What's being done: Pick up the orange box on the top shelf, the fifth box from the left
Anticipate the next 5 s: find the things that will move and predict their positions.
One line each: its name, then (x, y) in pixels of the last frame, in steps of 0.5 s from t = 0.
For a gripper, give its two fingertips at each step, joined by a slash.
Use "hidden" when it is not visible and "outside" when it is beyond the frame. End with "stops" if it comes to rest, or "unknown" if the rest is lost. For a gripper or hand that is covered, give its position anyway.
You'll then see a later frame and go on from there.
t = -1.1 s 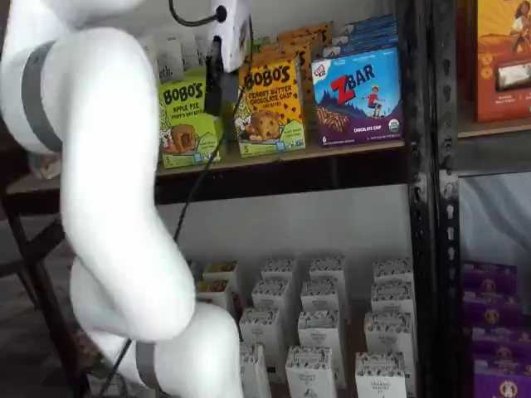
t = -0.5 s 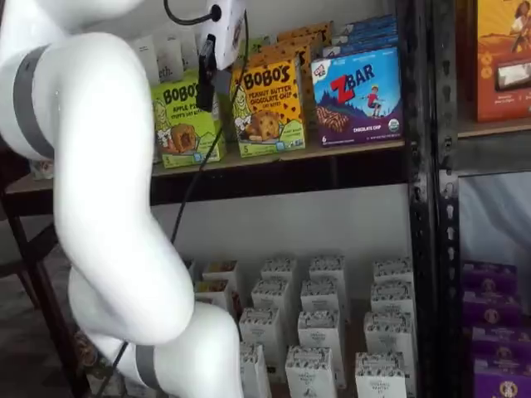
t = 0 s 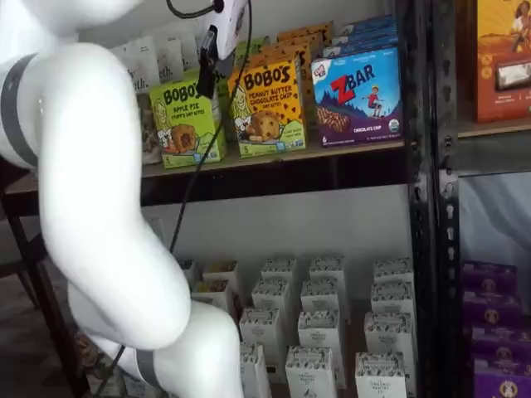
gripper: (208, 93)/(225, 72) (224, 80)/(241, 54) (241, 74)/(257, 47) (254, 76)/(268, 50) (259, 87)/(271, 64) (261, 92)/(272, 72) (264, 97)/(275, 77) (265, 95)/(275, 77) stops

